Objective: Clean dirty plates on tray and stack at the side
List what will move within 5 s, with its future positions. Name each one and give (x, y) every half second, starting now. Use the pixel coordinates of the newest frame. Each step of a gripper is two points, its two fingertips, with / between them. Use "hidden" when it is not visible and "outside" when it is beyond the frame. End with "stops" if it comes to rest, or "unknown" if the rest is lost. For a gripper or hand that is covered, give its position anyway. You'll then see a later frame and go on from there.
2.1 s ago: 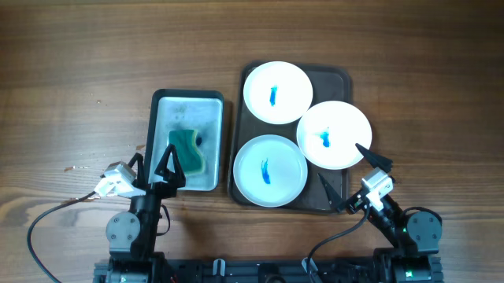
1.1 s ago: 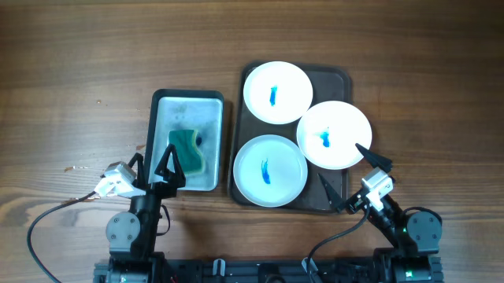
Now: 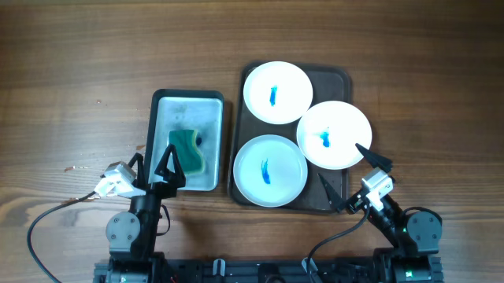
robot's left gripper: (140, 153)/(171, 146) (140, 153)/(171, 146) (140, 153)/(171, 146) (140, 153)/(171, 146) (140, 153)/(171, 146) (140, 153)/(171, 146) (140, 153)/(171, 146) (140, 153)/(171, 146) (162, 150)/(191, 153) (151, 145)/(186, 136) (165, 166)/(198, 148)
robot's right gripper: (320, 173)/(355, 145) (320, 173)/(355, 145) (320, 173)/(355, 145) (320, 173)/(355, 145) (320, 173)/(355, 145) (320, 173)/(355, 145) (320, 173)/(355, 145) (320, 173)/(355, 145) (316, 182)/(348, 148) (326, 168)/(357, 140) (315, 146)/(340, 137)

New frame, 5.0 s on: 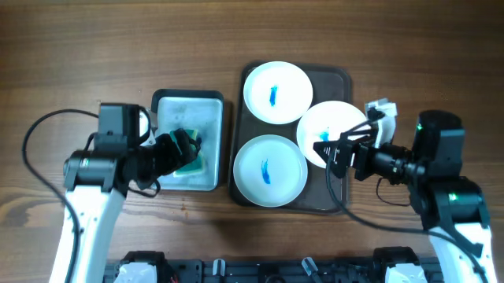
green and yellow sponge: (187, 153) (187, 156) (187, 159) (185, 161) (183, 163) (183, 153) (203, 144) (238, 147) (266, 156) (258, 164) (255, 171)
robot's left gripper: (165, 166)/(198, 148) (166, 155)/(192, 142) (183, 149)/(183, 149) (170, 146)/(188, 141) (181, 155)/(181, 155) (179, 138)/(179, 138) (193, 138)/(194, 138) (253, 135)/(253, 135) (279, 145)/(279, 145) (275, 160)/(275, 160) (245, 160)/(245, 160)
robot's right gripper: (315, 146)/(340, 137) (293, 181)/(326, 174) (296, 180)/(312, 178) (293, 176)/(314, 176) (294, 177)/(315, 178) (299, 174)/(310, 175) (301, 165)/(302, 165) stops

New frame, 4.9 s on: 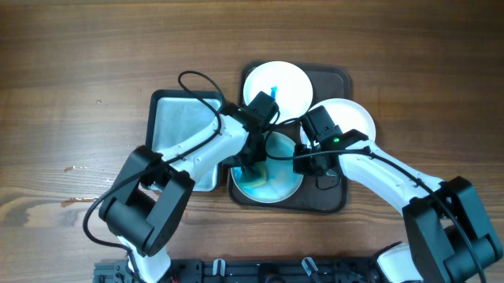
green and yellow sponge: (253, 171) (266, 173) (279, 176) (263, 179) (251, 167) (273, 158) (278, 167) (267, 166) (262, 156) (284, 166) (260, 167)
pale blue plate: (268, 167) (268, 166) (269, 165) (267, 166) (267, 160) (270, 157) (268, 161) (268, 161) (270, 156) (271, 159) (268, 162)
robot's left gripper: (245, 160)/(245, 160) (273, 149)/(273, 149) (291, 170)/(291, 170) (260, 170)/(260, 170) (242, 156)/(242, 156) (285, 144)/(285, 144) (285, 163)/(285, 163) (250, 157)/(250, 157) (272, 143)/(272, 143) (292, 162)/(292, 162) (261, 164)/(262, 164)

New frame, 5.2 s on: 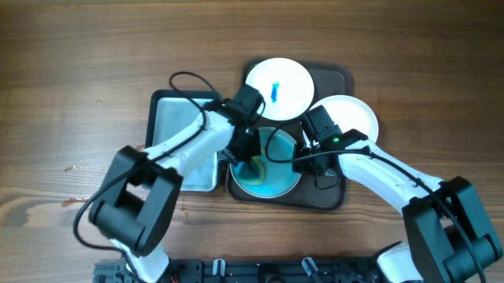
green and yellow sponge: (250, 167) (224, 139) (207, 143) (190, 148) (180, 150) (180, 150) (180, 150) (180, 150) hidden hidden hidden
pale blue plate: (266, 163) (266, 163) (255, 147) (244, 131) (223, 118) (193, 110) (186, 104) (190, 103) (189, 114) (191, 120) (195, 115)
robot's left gripper: (248, 157)/(249, 157) (218, 132)/(218, 132) (178, 148)/(179, 147) (147, 147)/(180, 131) (121, 159)/(155, 134) (119, 171)/(153, 144) stops
robot's right gripper: (302, 165)/(302, 165) (301, 165)/(302, 165) (300, 161)/(300, 161) (300, 140)/(300, 140) (252, 112)/(253, 112) (226, 100)/(226, 100) (214, 97)/(215, 97) (214, 93)/(214, 93) (202, 98)/(202, 98) (197, 98)/(197, 98) (195, 96)/(195, 96)

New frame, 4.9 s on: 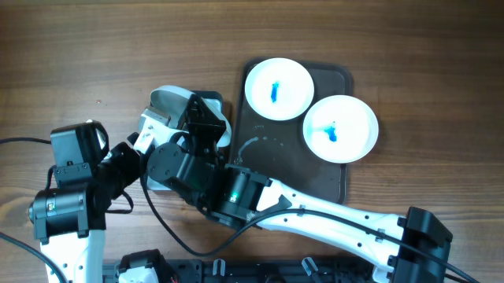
pale blue plate: (191, 119) (214, 99) (266, 76) (387, 82) (406, 122) (393, 128) stops
white plate with blue blot: (341, 129) (341, 129) (341, 129) (341, 129) (341, 129) (341, 129) (341, 129) (339, 127) (300, 143) (286, 157) (287, 157)
robot's left gripper: (117, 172)/(151, 146) (117, 172)/(151, 146) (117, 172)/(151, 146) (117, 172)/(151, 146) (117, 172)/(151, 146) (117, 172)/(151, 146) (117, 172)/(151, 146) (117, 172)/(151, 146) (117, 172)/(151, 146) (122, 165)/(155, 139) (165, 166)/(186, 156)
robot's right gripper: (195, 96)/(195, 96) (223, 85)/(223, 85) (305, 59)/(305, 59) (461, 109)/(461, 109) (432, 155)/(432, 155) (411, 130)/(424, 140) (369, 119)/(392, 129) (371, 138)/(372, 138) (337, 144)/(337, 144) (315, 159)/(325, 161) (317, 144)/(327, 143)

